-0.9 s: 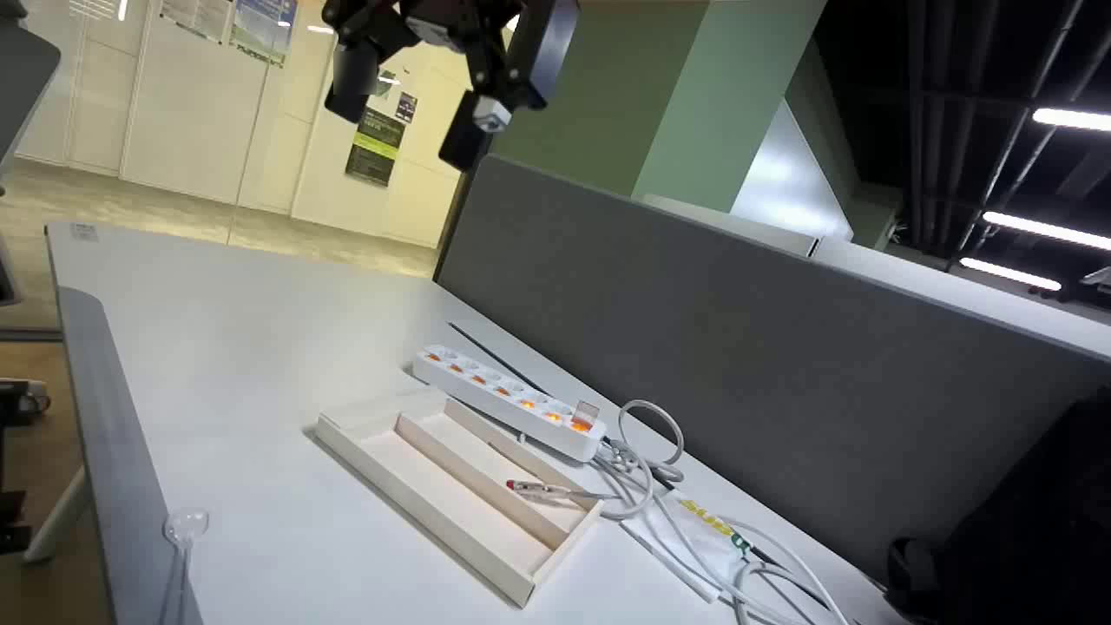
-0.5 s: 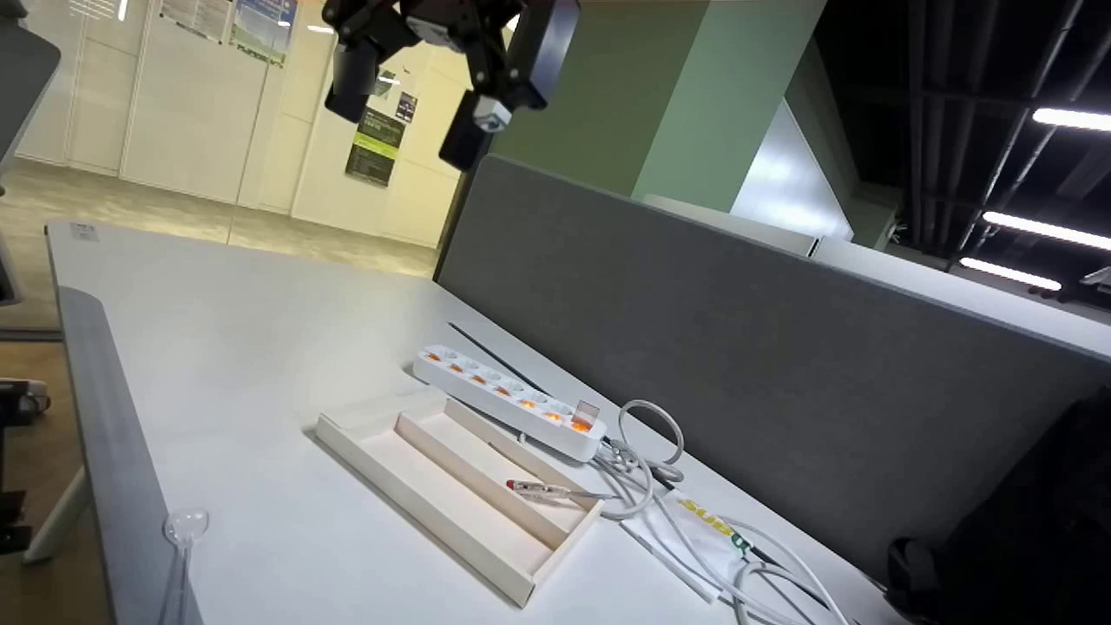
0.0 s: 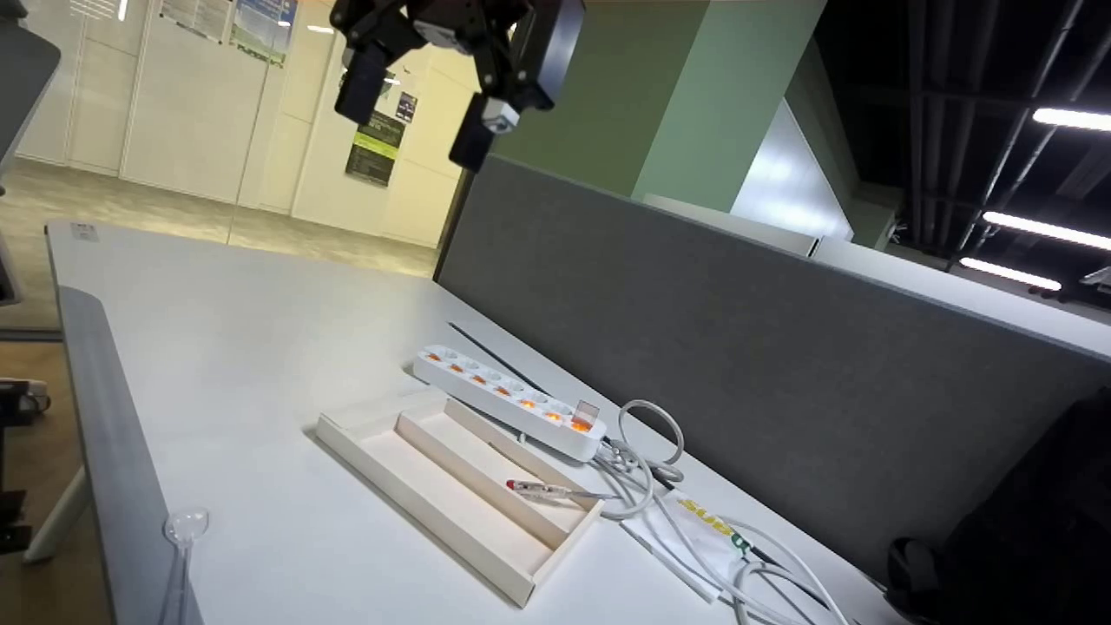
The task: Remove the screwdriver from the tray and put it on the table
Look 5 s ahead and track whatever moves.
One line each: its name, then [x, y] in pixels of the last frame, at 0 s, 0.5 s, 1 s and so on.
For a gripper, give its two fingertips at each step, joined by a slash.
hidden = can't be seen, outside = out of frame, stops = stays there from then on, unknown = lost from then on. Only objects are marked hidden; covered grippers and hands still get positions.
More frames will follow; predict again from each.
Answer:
gripper: [463, 162]/[358, 117] [627, 247]/[532, 209] [667, 310]/[579, 266] [677, 328]/[590, 283] [732, 423]/[647, 376] [641, 454]/[583, 414] [597, 486]/[551, 443] [586, 497]/[540, 453] [574, 516]/[530, 473] [565, 511]/[535, 483] [547, 491]/[535, 480]

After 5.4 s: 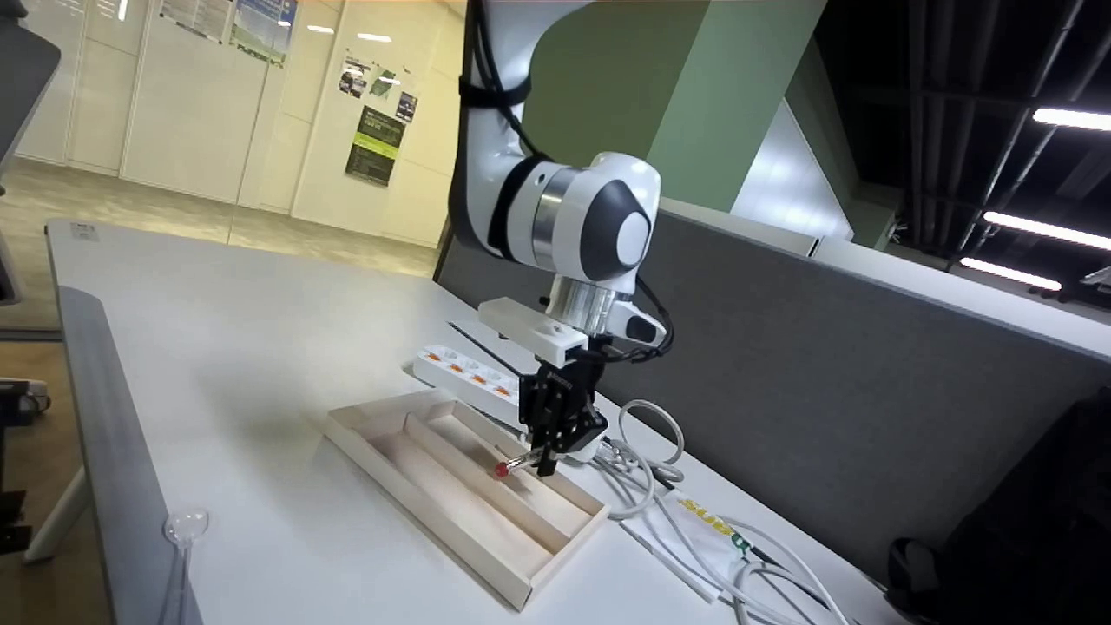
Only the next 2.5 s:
clear screwdriver with red cap: [531, 458] [576, 479] [620, 550] [628, 595] [634, 621] [634, 621]
gripper: [547, 475]/[534, 464] [596, 500]/[583, 485] [644, 585]/[631, 560] outside/[628, 602] outside/[622, 592] [635, 602]/[598, 525]

